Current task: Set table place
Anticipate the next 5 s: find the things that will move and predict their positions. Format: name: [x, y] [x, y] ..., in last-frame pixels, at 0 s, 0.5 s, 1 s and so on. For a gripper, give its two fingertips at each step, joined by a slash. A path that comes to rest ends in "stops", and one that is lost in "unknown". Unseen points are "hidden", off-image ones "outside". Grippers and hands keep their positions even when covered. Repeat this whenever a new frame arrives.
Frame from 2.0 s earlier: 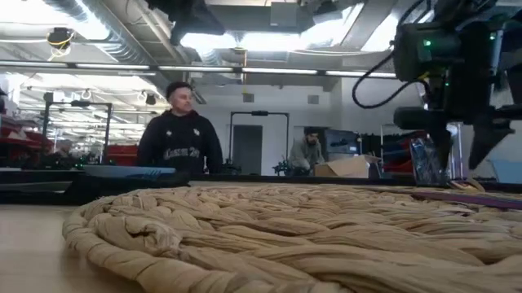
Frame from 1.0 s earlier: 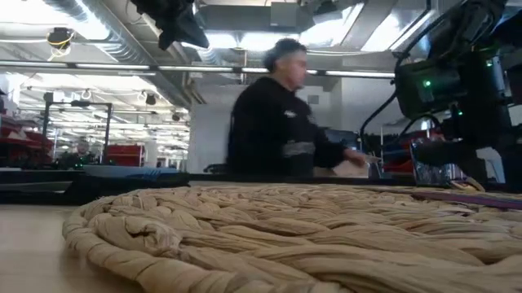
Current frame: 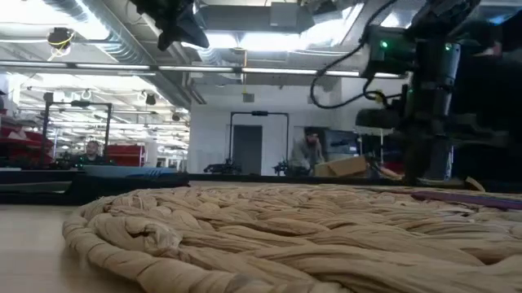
round woven placemat: [316, 236] [316, 236] [316, 236] [316, 236] [312, 237] [307, 237] [303, 238] [303, 238] [303, 238] [298, 239] [292, 239]
iridescent metal spoon: [434, 179] [418, 153] [463, 143] [475, 174] [471, 186] stops
right gripper: [410, 184]/[432, 184] [390, 162]/[401, 160] [443, 152]/[457, 150] [484, 184]/[499, 182] [484, 195]/[499, 195] [483, 194]/[506, 194] [471, 171]/[502, 167] [426, 140]/[447, 142] [422, 188]/[450, 194] [419, 200]/[450, 199] [421, 199]/[451, 199]

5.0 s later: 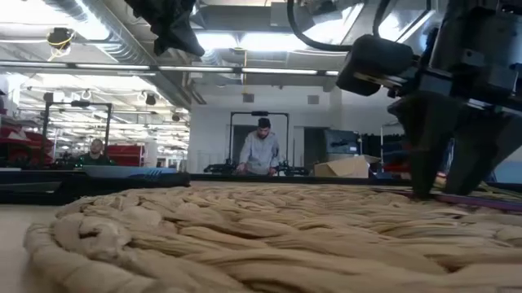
round woven placemat: [292, 239] [302, 239] [327, 235] [336, 234] stops
iridescent metal spoon: [471, 186] [474, 186] [480, 186] stops
purple metal knife: [462, 199] [464, 195] [467, 177] [469, 175] [471, 181] [481, 195] stops
right gripper: [421, 199]/[451, 199] [435, 197]/[453, 196] [460, 185]/[473, 183] [469, 185]/[480, 184] [467, 187]/[487, 185] [464, 178]/[481, 179] [485, 156]/[511, 153] [491, 178]/[516, 177] [499, 192]/[519, 191] [506, 193]/[520, 192] [507, 193]/[520, 192]

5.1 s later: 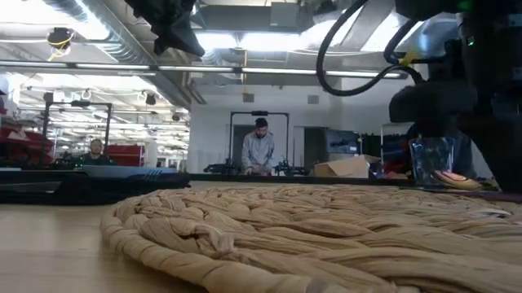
right gripper: [507, 193]/[520, 192] [508, 189]/[520, 188] [505, 186]/[520, 186] [496, 171]/[520, 170] [447, 149]/[488, 136] [375, 129]/[436, 96] [380, 141]/[428, 115] [405, 161]/[430, 148] [412, 167]/[428, 159] [410, 168]/[422, 163] [417, 174]/[426, 170]

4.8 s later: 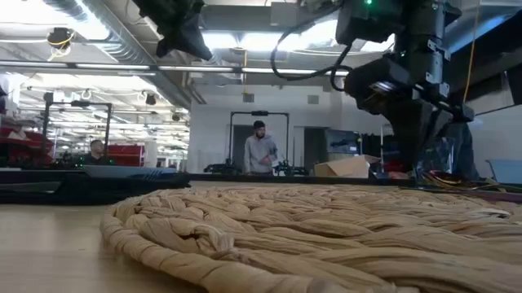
right gripper: [409, 169]/[419, 165] [428, 180]/[436, 178] [434, 183]/[442, 181] [438, 184]/[445, 182] [443, 185]/[451, 184] [448, 187]/[456, 185] [453, 188]/[462, 186] [461, 187]/[470, 186] [468, 187]/[477, 185] [462, 183]/[471, 182] [444, 174]/[453, 172]

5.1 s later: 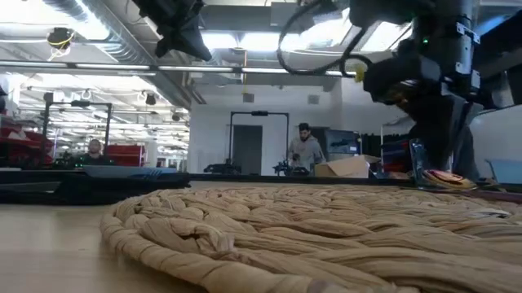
round woven placemat: [334, 234] [334, 234] [334, 234] [334, 234] [334, 234] [334, 234] [337, 233] [343, 228] [346, 217] [344, 212] [342, 209]
iridescent metal spoon: [475, 185] [475, 185] [475, 185] [476, 185] [477, 185] [477, 185] [474, 185] [466, 184] [456, 185] [447, 186] [441, 186]
purple metal knife: [481, 195] [481, 195] [481, 195] [481, 195] [481, 195] [481, 195] [478, 194] [471, 194] [459, 194] [444, 193] [431, 191]
right gripper: [439, 171]/[448, 169] [407, 172]/[416, 168] [417, 182]/[425, 180] [424, 182]/[433, 180] [423, 182]/[431, 180] [391, 178]/[398, 175] [350, 175]/[356, 173] [337, 183]/[344, 181] [326, 185]/[333, 183] [321, 185]/[329, 183] [316, 184]/[324, 182]

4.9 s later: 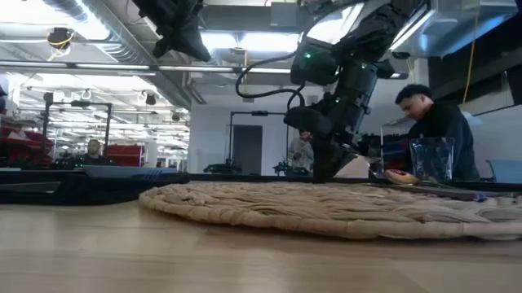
left gripper: [156, 57]/[209, 60] [156, 57]/[209, 60] [154, 57]/[207, 62] [146, 59]/[199, 68] [137, 61]/[190, 74] [140, 103]/[161, 106] [132, 143]/[137, 141] [127, 158]/[131, 157] [128, 160]/[133, 159] [131, 160]/[135, 159] [120, 177]/[124, 176]
right gripper: [317, 184]/[325, 182] [313, 182]/[319, 180] [285, 158]/[290, 156] [288, 162]/[293, 160] [291, 167]/[296, 164] [290, 167]/[296, 165] [289, 145]/[317, 141] [289, 114]/[334, 112] [291, 102]/[337, 103] [295, 104]/[339, 104] [295, 104]/[340, 104]

